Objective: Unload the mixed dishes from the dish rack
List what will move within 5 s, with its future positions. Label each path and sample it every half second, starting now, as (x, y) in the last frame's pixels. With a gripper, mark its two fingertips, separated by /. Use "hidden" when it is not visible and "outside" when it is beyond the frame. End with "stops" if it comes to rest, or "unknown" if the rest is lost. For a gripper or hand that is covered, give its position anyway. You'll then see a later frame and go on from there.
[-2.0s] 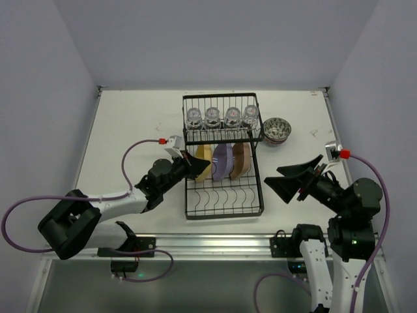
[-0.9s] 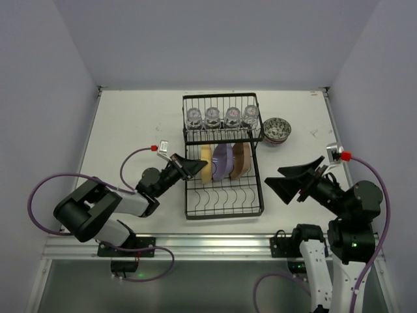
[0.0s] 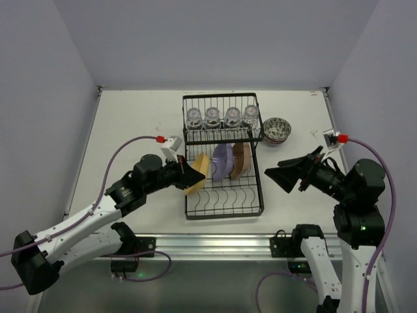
yellow square plate: (197, 174) (201, 192) (214, 206) (227, 204) (274, 173) (308, 161) stops
robot's left gripper: (204, 176)/(204, 176) (214, 218)/(214, 218) (226, 239)/(226, 239) (220, 212)/(226, 240) (185, 168)/(206, 187) (166, 154)/(191, 164) (171, 155)/(196, 165) (187, 160)/(210, 170) (205, 167)/(225, 173) (219, 164)/(233, 166) (227, 162)/(231, 162)
robot's right gripper: (268, 170)/(278, 164) (245, 183)/(257, 177) (238, 203)/(246, 199) (243, 200)/(243, 200) (291, 177)/(291, 177) (324, 173)/(324, 173) (316, 176)/(316, 176) (317, 162)/(318, 181) (308, 140)/(317, 155) (275, 165)/(285, 167) (272, 170)/(281, 170)

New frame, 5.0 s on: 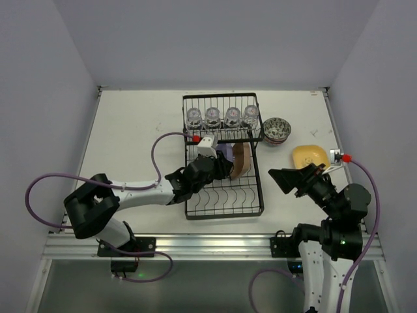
purple square plate: (224, 161) (222, 162) (220, 162) (223, 160) (221, 159) (224, 172) (221, 205) (223, 213) (229, 203) (272, 167) (310, 152)
robot's left gripper: (225, 162)/(232, 162) (231, 162)/(231, 162) (228, 164)/(228, 164) (229, 161)/(229, 161) (229, 159)/(229, 159) (225, 181)/(225, 181) (218, 238)/(218, 238) (227, 239)/(227, 239) (221, 224)/(222, 246) (191, 175)/(208, 198) (145, 142)/(172, 148)
robot's right gripper: (272, 170)/(281, 170) (272, 170)/(282, 171) (272, 171)/(283, 171) (272, 171)/(283, 171) (272, 169)/(283, 169) (267, 164)/(281, 165) (246, 192)/(259, 189) (236, 211)/(242, 210) (242, 205)/(242, 205) (284, 173)/(284, 173) (325, 160)/(325, 160)

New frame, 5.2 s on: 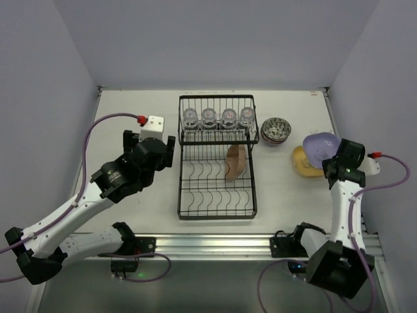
purple square plate: (323, 151) (317, 155) (313, 159) stops
robot's left gripper: (138, 145)/(165, 148) (144, 157)/(170, 162) (147, 157)/(172, 163) (157, 159)/(181, 165) (196, 160)/(216, 164) (222, 167)/(238, 170) (231, 161)/(247, 165) (241, 162)/(245, 164) (246, 164)/(247, 164) (248, 161)/(249, 161) (252, 161)/(252, 162)
robot's right gripper: (328, 167)/(328, 167) (320, 172)/(320, 172) (318, 169)/(318, 172) (322, 147)/(324, 169) (305, 140)/(315, 156) (286, 158)/(296, 167) (280, 162)/(289, 171) (278, 163)/(286, 171) stops

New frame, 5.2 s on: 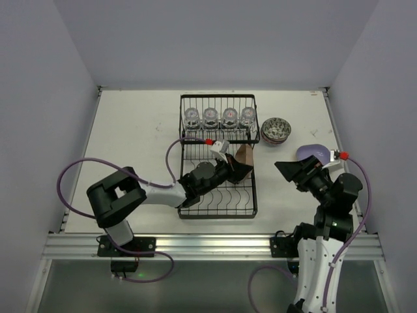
brown square plate: (243, 162) (236, 178) (228, 194) (222, 207) (223, 207) (262, 177) (310, 158) (313, 160) stops
robot's left gripper: (252, 167)/(252, 167) (259, 191)/(259, 191) (233, 228)/(233, 228) (223, 234)/(223, 234) (222, 234)/(222, 235) (208, 187)/(217, 213) (145, 133)/(174, 140) (136, 144)/(163, 148) (144, 152)/(170, 157) (144, 149)/(170, 154) (135, 140)/(163, 140)
robot's right gripper: (277, 163)/(287, 170) (275, 157)/(288, 163) (253, 181)/(266, 181) (241, 208)/(247, 206) (237, 203)/(237, 203) (269, 181)/(269, 181) (320, 174)/(320, 174) (323, 172)/(323, 172) (324, 167)/(324, 169) (325, 144)/(329, 167) (290, 124)/(306, 137)

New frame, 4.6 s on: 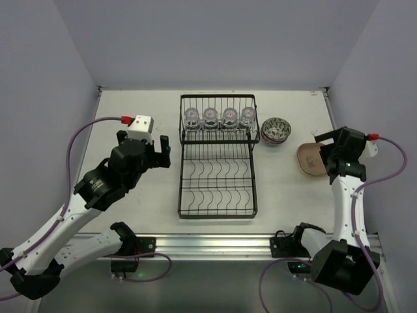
clear glass: (192, 118) (192, 118) (192, 118) (192, 118) (192, 118) (192, 118) (192, 119) (191, 116) (190, 106) (197, 121) (208, 152)
robot's left gripper: (142, 144)/(169, 147) (138, 133)/(166, 134) (177, 97)/(201, 112) (187, 85)/(202, 106) (186, 100)/(200, 119) (186, 103)/(199, 121) (193, 111)/(200, 122) (191, 109)/(199, 120) (186, 88)/(196, 99) (192, 110)/(199, 122) (202, 139)/(203, 149)
robot's right gripper: (319, 138)/(327, 160) (273, 120)/(292, 127) (263, 151)/(281, 151) (264, 166)/(282, 165) (262, 169)/(279, 167) (261, 170)/(278, 168) (261, 171)/(277, 168) (261, 172)/(277, 168) (260, 171)/(277, 168) (252, 168)/(255, 160) (238, 166)/(235, 160)

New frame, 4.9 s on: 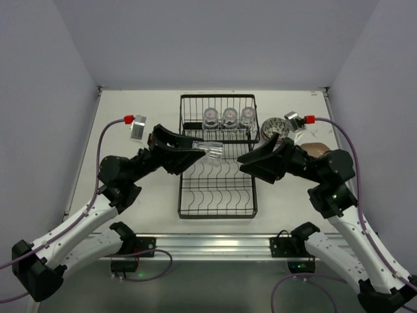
clear glass: (208, 152) (206, 153) (221, 152) (288, 150) (285, 164) (282, 163) (281, 162) (281, 162) (281, 162) hidden hidden
robot's left gripper: (203, 139)/(204, 149) (200, 141)/(201, 149) (193, 141)/(196, 154) (140, 136)/(163, 137) (131, 155)/(157, 156) (129, 155)/(155, 157) (141, 133)/(168, 139) (196, 96)/(214, 117) (197, 105)/(210, 124) (205, 108)/(216, 125) (210, 112)/(216, 122)
robot's right gripper: (242, 168)/(239, 160) (216, 164)/(215, 159) (209, 157)/(209, 157) (289, 149)/(289, 149) (280, 165)/(281, 165) (275, 163)/(276, 163) (275, 153)/(289, 156) (286, 143)/(309, 150) (277, 154)/(299, 158) (276, 156)/(297, 159) (274, 157)/(295, 159)

